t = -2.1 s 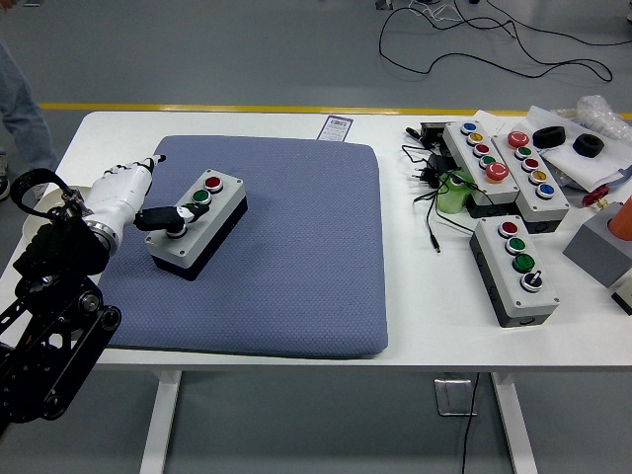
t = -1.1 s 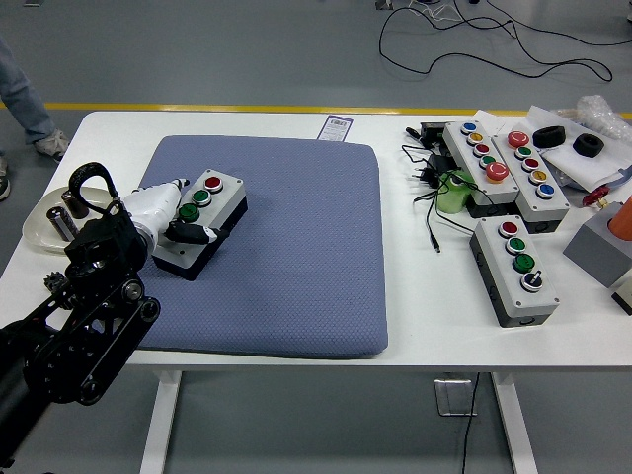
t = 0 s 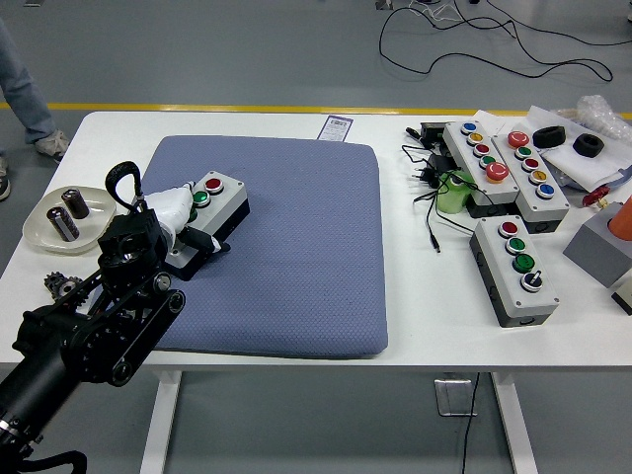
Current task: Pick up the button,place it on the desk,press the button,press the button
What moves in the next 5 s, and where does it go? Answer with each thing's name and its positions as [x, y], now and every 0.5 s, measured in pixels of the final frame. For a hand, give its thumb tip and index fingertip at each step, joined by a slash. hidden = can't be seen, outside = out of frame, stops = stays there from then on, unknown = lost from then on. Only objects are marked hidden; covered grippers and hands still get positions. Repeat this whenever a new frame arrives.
grey button box with red and green buttons: [199, 224] [197, 224] [191, 214] [195, 202] [217, 219] [239, 250] [253, 269] [251, 272] stops
white and black robot hand: [229, 248]/[195, 185] [218, 247]/[191, 186] [210, 237]/[182, 177] [210, 229]/[192, 162] [223, 250]/[234, 179] [238, 280]/[266, 213] [251, 298]/[283, 235] [248, 300]/[280, 236] [247, 292]/[278, 217] [271, 238]/[277, 183] [293, 198]/[278, 187]

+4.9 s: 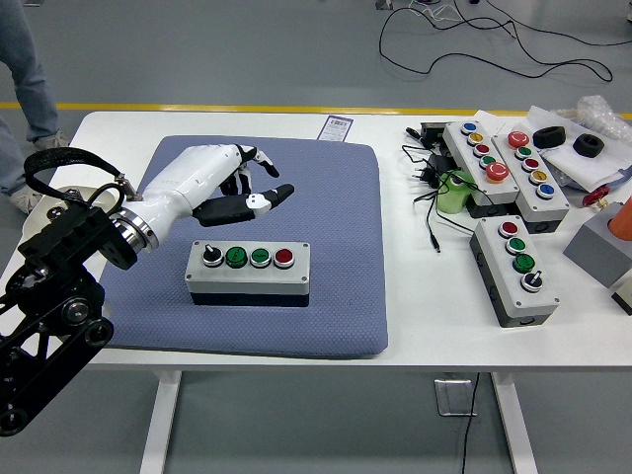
white and black robot hand: [292, 189]/[276, 175] [298, 236]/[286, 237] [300, 248]/[287, 249] [297, 256]/[286, 253] [292, 259]/[281, 254] [275, 233]/[264, 232] [268, 246]/[254, 246] [268, 255]/[254, 253] [266, 257]/[253, 255] [230, 158]/[225, 150] [194, 138]/[194, 123]

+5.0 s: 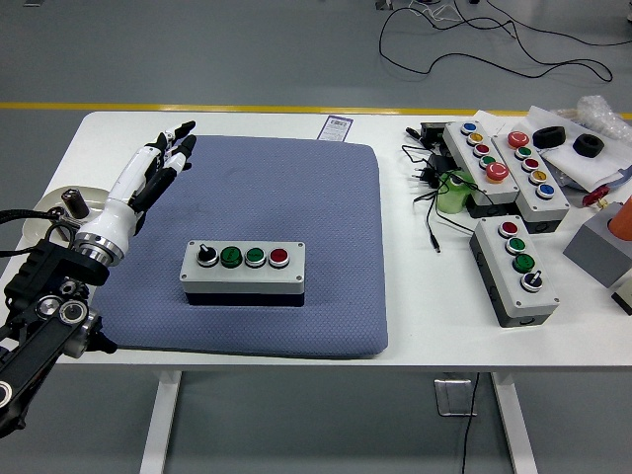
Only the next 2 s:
white and black robot hand: [194, 138]/[194, 123] [158, 148]/[171, 139] [150, 147]/[164, 139] [142, 149]/[157, 140] [136, 150]/[151, 141]

